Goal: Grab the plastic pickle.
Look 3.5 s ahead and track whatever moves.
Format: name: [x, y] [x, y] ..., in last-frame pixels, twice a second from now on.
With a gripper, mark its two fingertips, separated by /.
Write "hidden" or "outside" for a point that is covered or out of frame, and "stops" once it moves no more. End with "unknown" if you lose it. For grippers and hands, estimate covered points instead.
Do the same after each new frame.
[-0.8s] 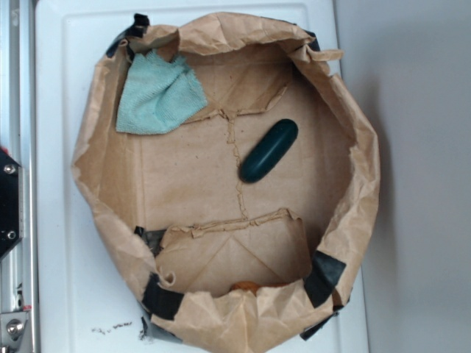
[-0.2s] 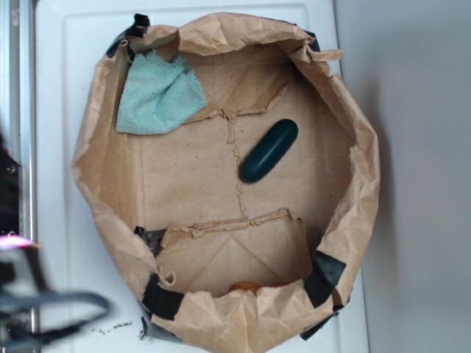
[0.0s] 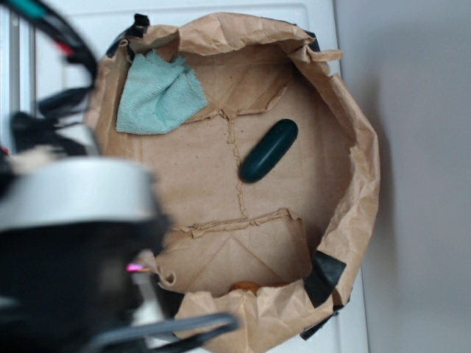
dark green plastic pickle: [269, 151] [269, 151] [269, 151] [269, 151] [269, 151] hidden hidden [239, 149]
black robot gripper: [92, 283]/[59, 176] [239, 262]/[206, 152] [269, 246]/[235, 147] [274, 217]/[243, 136] [280, 187]/[251, 126] [272, 180]/[247, 132] [254, 189]/[234, 151] [242, 174]/[224, 140]

